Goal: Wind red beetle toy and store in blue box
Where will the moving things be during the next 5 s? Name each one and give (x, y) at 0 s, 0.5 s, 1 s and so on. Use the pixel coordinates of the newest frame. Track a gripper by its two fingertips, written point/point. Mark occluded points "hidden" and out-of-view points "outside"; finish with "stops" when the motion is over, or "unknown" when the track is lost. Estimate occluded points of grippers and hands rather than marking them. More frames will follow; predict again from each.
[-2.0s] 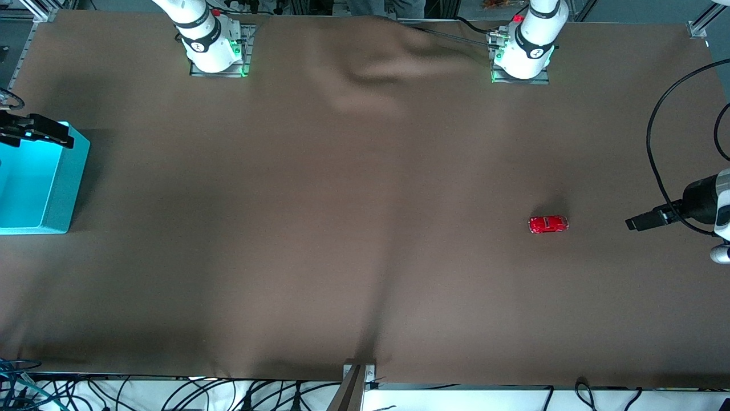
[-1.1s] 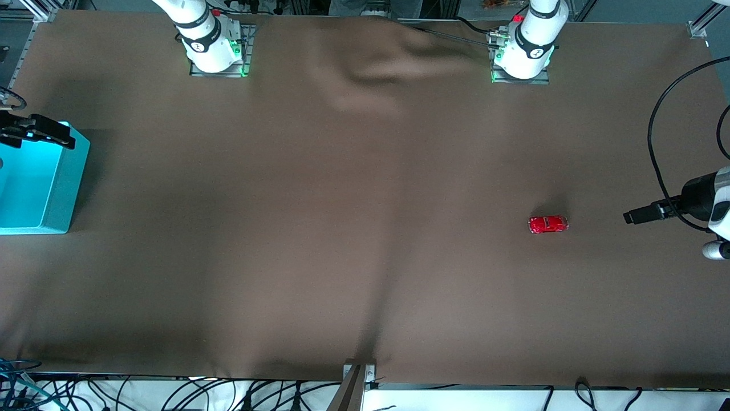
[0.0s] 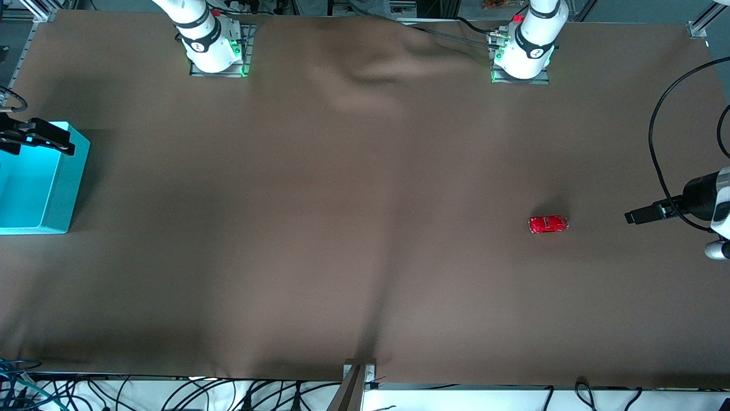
red beetle toy car: (549, 225) (549, 225) (549, 225) (549, 225) (549, 225) (549, 225) (549, 225) (548, 225) (545, 228) (534, 236) (508, 237)
right gripper: (628, 223)/(625, 215) (635, 226)/(631, 217) (628, 221)/(650, 195) (616, 227)/(632, 190) (598, 240)/(602, 201) (576, 238)/(579, 202) (560, 239)/(560, 204) (553, 239)/(553, 208) (548, 236)/(548, 218) (538, 244)/(538, 226) (511, 245)/(511, 227)

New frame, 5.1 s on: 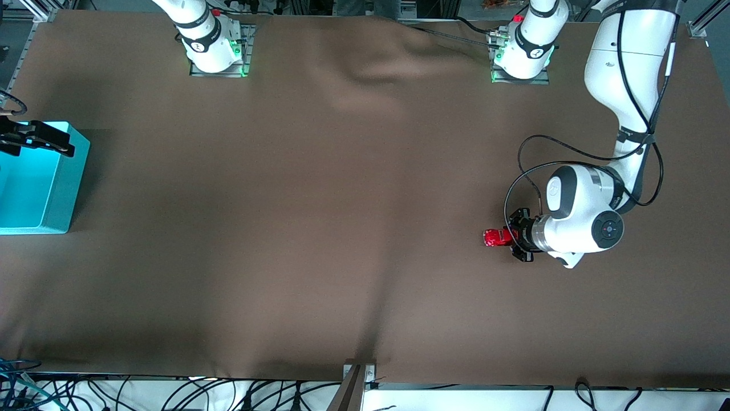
red beetle toy car: (502, 237) (504, 237) (512, 237) (525, 236) (538, 234) (548, 234) (553, 234) (558, 234) (558, 234) (479, 230) (349, 224)
right gripper: (505, 245)/(505, 227) (508, 245)/(508, 227) (515, 245)/(515, 227) (528, 245)/(528, 226) (542, 243)/(542, 225) (553, 243)/(553, 225) (558, 243)/(558, 225) (562, 243)/(562, 225) (566, 244)/(566, 221) stops

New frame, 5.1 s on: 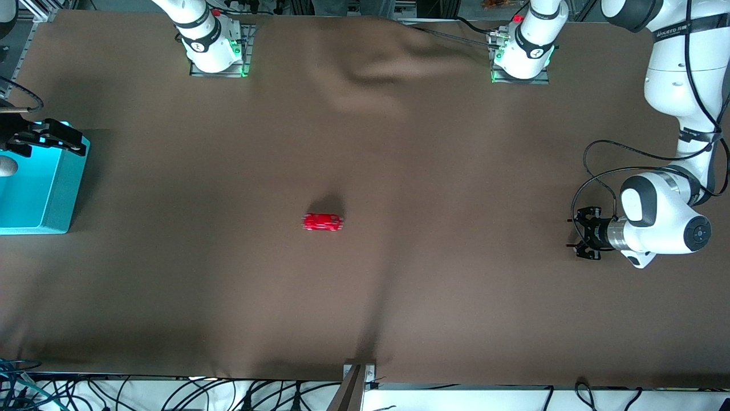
red beetle toy car: (323, 223) (170, 218) (92, 219) stops
left gripper: (84, 154)/(82, 144) (89, 152)/(88, 141) (88, 151)/(86, 140) (87, 151)/(85, 140) (87, 151)/(85, 141) (94, 156)/(92, 146) (107, 168)/(106, 158) (122, 184)/(122, 175) (124, 190)/(124, 180) (122, 204)/(123, 197) (116, 218)/(118, 211)
right gripper: (567, 245)/(568, 219) (569, 248)/(570, 223) (573, 251)/(575, 223) (595, 259)/(601, 224) (626, 258)/(637, 224) (647, 251)/(667, 222) (659, 241)/(673, 220) (663, 223)/(657, 213) (650, 221)/(644, 212) stops

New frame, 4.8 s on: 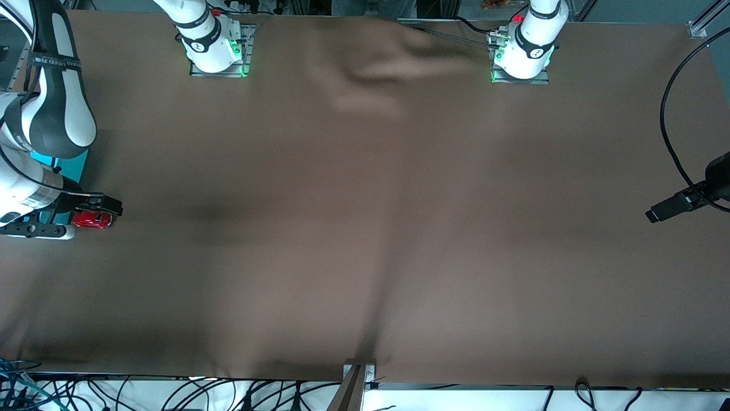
left gripper: (121, 215)/(122, 208) (109, 224)/(113, 216) (96, 232)/(102, 223) (89, 240)/(95, 226) (85, 243)/(87, 220) (77, 241)/(77, 211) (83, 241)/(83, 209) (90, 240)/(90, 208) (94, 237)/(93, 211) (96, 232)/(93, 215) (98, 234)/(94, 219)

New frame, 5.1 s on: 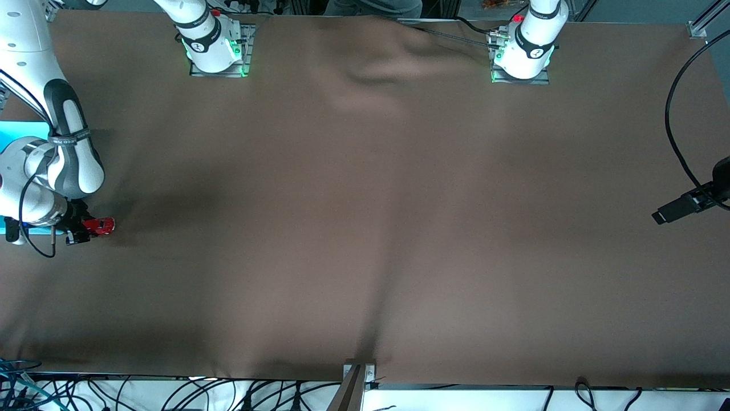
red beetle toy car: (96, 227) (95, 228) (94, 223) (83, 212) (63, 200) (39, 187) (15, 170) (9, 162) (12, 161) (22, 164) (30, 167)
left gripper: (98, 235)/(95, 219) (97, 236)/(94, 220) (96, 232)/(93, 218) (85, 221)/(84, 209) (65, 209)/(67, 199) (43, 192)/(46, 184) (20, 171)/(22, 164) (14, 162)/(17, 155) (19, 161)/(21, 154) (30, 164)/(31, 157) (38, 167)/(39, 160)

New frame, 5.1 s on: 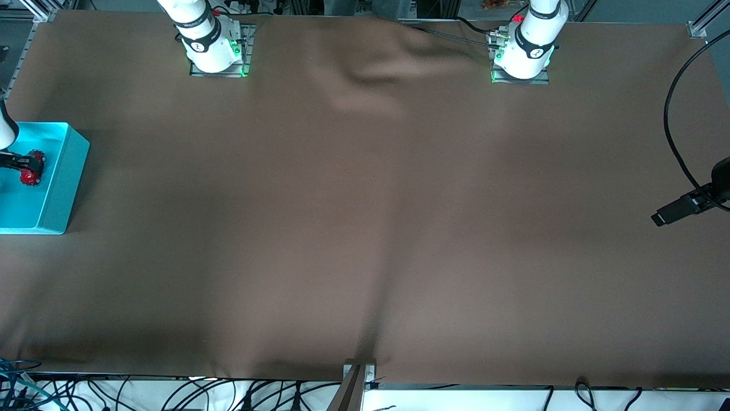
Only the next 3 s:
left gripper: (40, 168)/(41, 161) (41, 171)/(43, 162) (31, 171)/(32, 162) (18, 164)/(17, 157) outside outside (39, 115)/(34, 105)

